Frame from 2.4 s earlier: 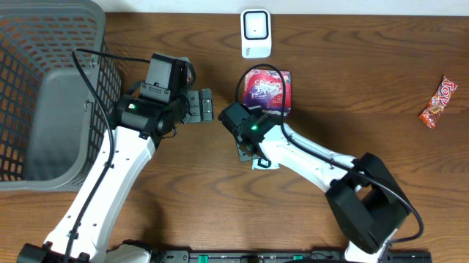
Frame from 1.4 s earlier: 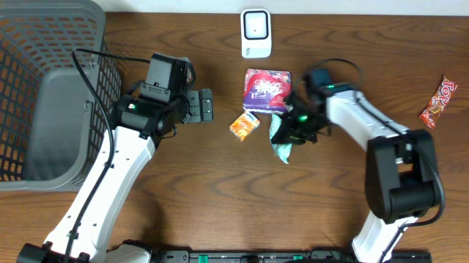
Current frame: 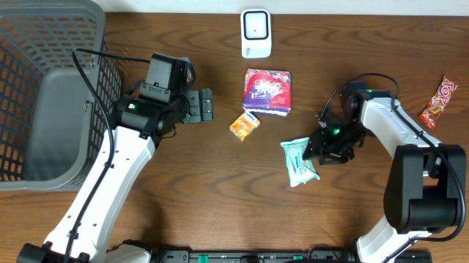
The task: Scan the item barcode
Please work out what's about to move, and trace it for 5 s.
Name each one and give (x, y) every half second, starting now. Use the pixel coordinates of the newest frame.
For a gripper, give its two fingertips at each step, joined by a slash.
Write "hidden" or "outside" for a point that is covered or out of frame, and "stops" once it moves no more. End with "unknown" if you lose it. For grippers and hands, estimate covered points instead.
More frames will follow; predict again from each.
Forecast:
teal snack packet: (299, 161) (299, 161) (300, 162) (299, 159) (287, 119) (262, 50) (254, 28) (275, 30) (358, 58) (420, 84) (421, 82)
right gripper: (304, 156)/(311, 141) (297, 153)/(318, 148) (291, 158)/(315, 156) (289, 159)/(307, 157) (281, 123)/(293, 120) (258, 57)/(266, 55) (249, 33)/(256, 30) (270, 35)/(275, 28) (348, 52)/(358, 51) (388, 70)/(405, 73) (342, 77)/(372, 91)

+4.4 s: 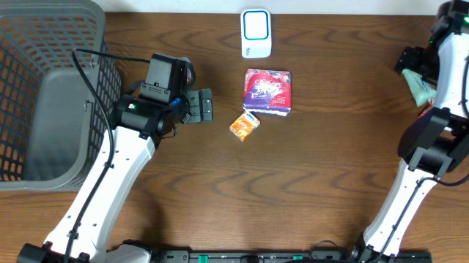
purple and red pouch: (267, 91) (267, 91) (268, 93) (269, 95) (320, 81) (337, 80) (294, 83) (276, 100) (276, 100) (276, 100) (316, 91)
right gripper: (398, 69)/(411, 68) (349, 75)/(380, 91) (317, 85)/(338, 88) (284, 95)/(295, 85) (314, 80)/(324, 74) (313, 87)/(326, 78) (272, 98)/(292, 85) (267, 82)/(299, 81) (294, 86)/(322, 92) (282, 98)/(289, 93) (319, 85)/(328, 83)

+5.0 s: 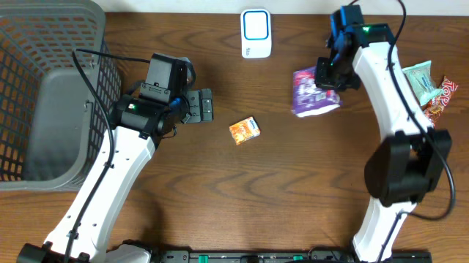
purple and red pouch: (316, 91) (332, 94) (313, 97) (294, 101) (277, 95) (268, 45) (252, 25) (248, 25) (335, 35) (395, 91) (405, 104)
right gripper: (319, 85)/(328, 83) (308, 101)/(322, 92) (300, 101)/(312, 94) (293, 101)/(302, 95) (285, 93)/(292, 87) (279, 48)/(285, 43) (262, 31)/(268, 25) (258, 32)/(264, 26) (347, 41)/(353, 34) (410, 67)/(431, 83) (364, 69)/(393, 88)

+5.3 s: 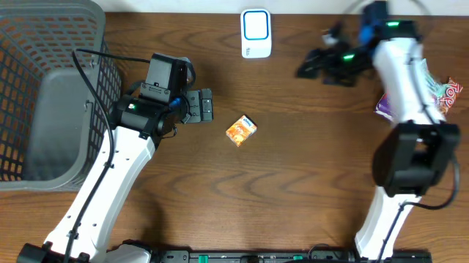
small orange pack: (241, 131) (241, 131) (248, 145) (253, 154) (256, 156) (255, 158) (254, 160) (251, 161) (262, 103) hidden hidden
right gripper: (298, 74)/(326, 81) (234, 101)/(249, 107) (250, 130)/(262, 131) (255, 142)/(267, 141) (249, 135)/(261, 136) (252, 153)/(262, 149) (254, 157)/(264, 152) (251, 161)/(260, 156) (260, 105)/(269, 101) (262, 51)/(272, 49) (254, 24)/(265, 23)

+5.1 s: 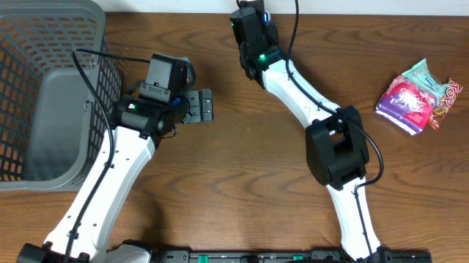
right gripper: (253, 18)/(264, 18) (303, 33)/(314, 31) (420, 74)/(432, 79) (405, 79)/(437, 102) (388, 121)/(429, 123) (370, 162)/(421, 145) (363, 182)/(417, 156) (362, 187)/(417, 159) (360, 192)/(416, 163) (359, 193)/(415, 172) (353, 184)/(408, 172)

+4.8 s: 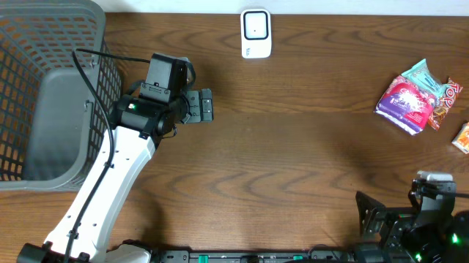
left gripper: (207, 99)/(207, 113) (207, 99)/(207, 113) (207, 99)/(207, 113) (207, 99)/(207, 113) (207, 99)/(207, 113) (186, 111)/(201, 123) (164, 122)/(195, 133) (142, 134)/(188, 144) (136, 141)/(179, 146) (131, 145)/(172, 147) (130, 145)/(171, 148)
right gripper: (358, 192)/(415, 179) (346, 171)/(398, 162) (338, 148)/(386, 140) (337, 148)/(383, 142) (334, 151)/(378, 146) stops

